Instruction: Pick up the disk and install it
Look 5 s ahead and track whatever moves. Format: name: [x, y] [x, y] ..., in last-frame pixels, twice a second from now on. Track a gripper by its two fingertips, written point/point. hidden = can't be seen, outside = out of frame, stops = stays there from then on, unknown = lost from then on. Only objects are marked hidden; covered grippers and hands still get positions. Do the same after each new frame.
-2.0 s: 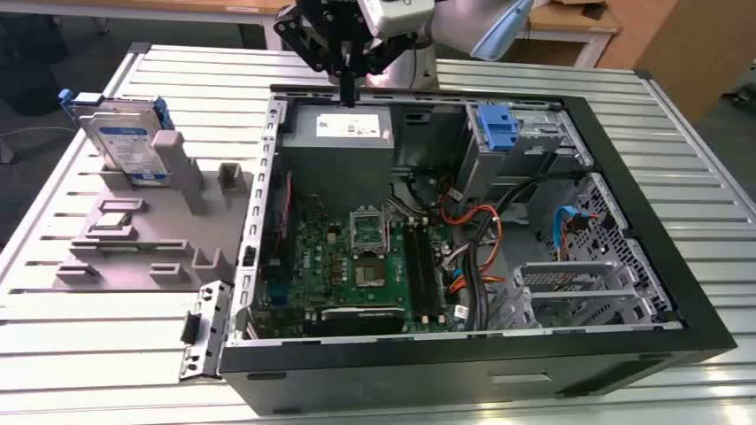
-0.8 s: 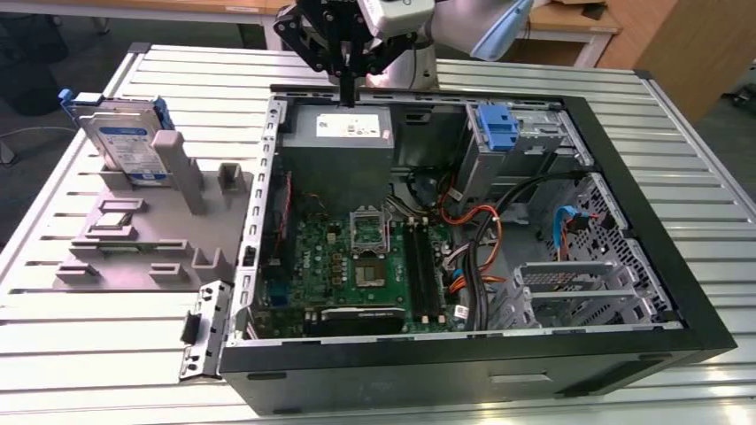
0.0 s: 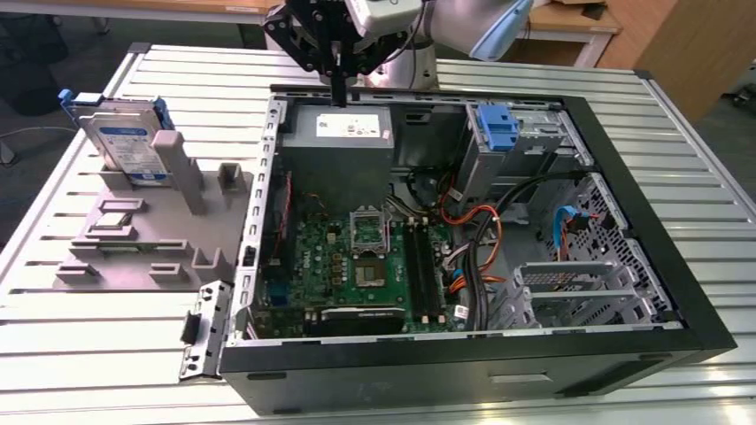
gripper: [341, 103]/[340, 103] [335, 103]/[335, 103] [328, 103]/[328, 103] [321, 103]/[321, 103] [311, 102]/[311, 102] [296, 102]/[295, 102] [288, 102]/[287, 102] [287, 102]/[286, 102] [287, 102]/[286, 102] [282, 102]/[282, 101] [274, 101]/[274, 101]

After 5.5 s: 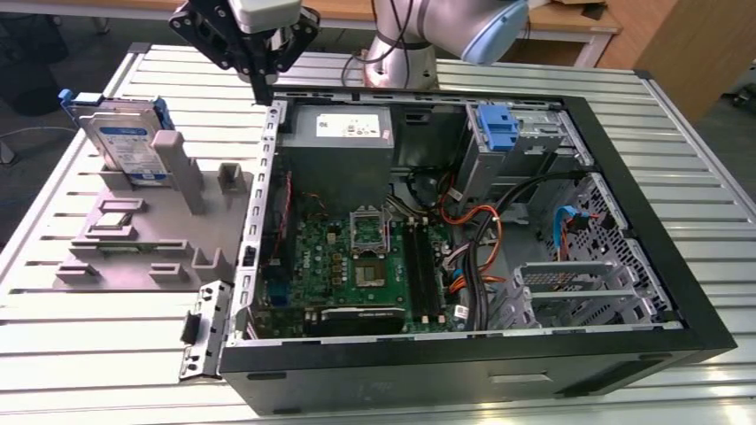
gripper: [266, 101]/[266, 101] [264, 101]/[264, 101] [264, 101]/[263, 101] [263, 101]/[262, 101] [258, 101]/[257, 101] [250, 101]/[249, 101] [246, 101]/[246, 101] [246, 101]/[246, 101] [246, 101]/[245, 101] [242, 101]/[242, 101] [235, 101]/[234, 101]

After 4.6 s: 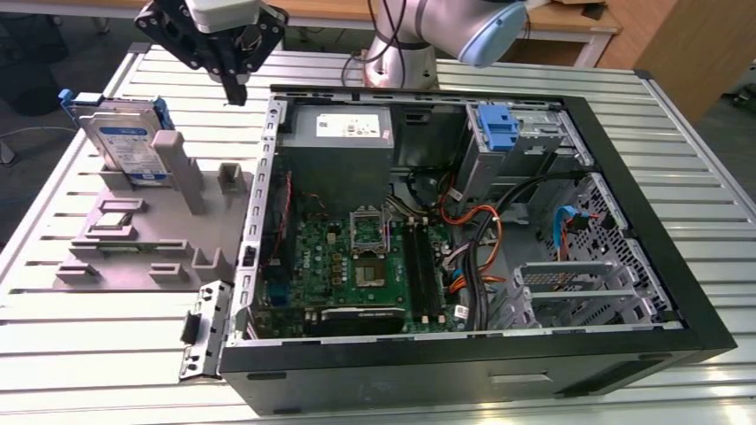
gripper: [241, 101]/[240, 101] [233, 101]/[232, 101] [225, 101]/[224, 101] [214, 101]/[214, 101] [202, 101]/[201, 101] [190, 101]/[190, 101] [177, 101]/[176, 101] [163, 101]/[162, 101] [148, 102]/[147, 102] [133, 102]/[132, 102] [120, 103]/[119, 103]

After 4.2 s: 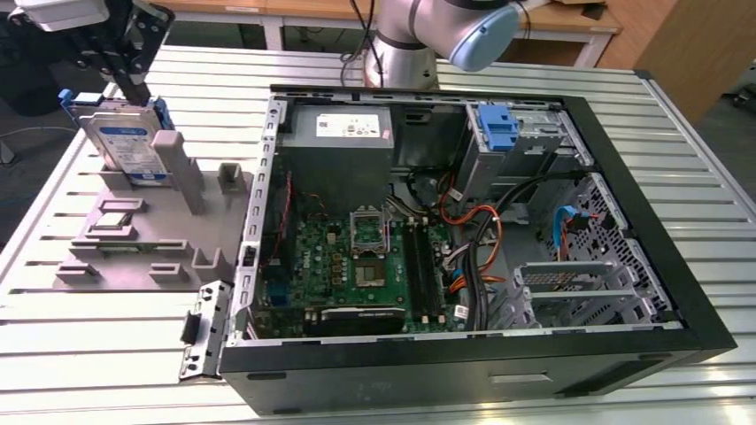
gripper: [142, 102]/[142, 102] [127, 102]/[127, 102] [115, 103]/[114, 103] [105, 104]/[105, 104] [98, 106]/[97, 105] [98, 106]/[97, 105] [99, 103]/[98, 103] [100, 98]/[99, 98] [97, 96]/[97, 96] [98, 97]/[98, 97] [103, 95]/[103, 95]

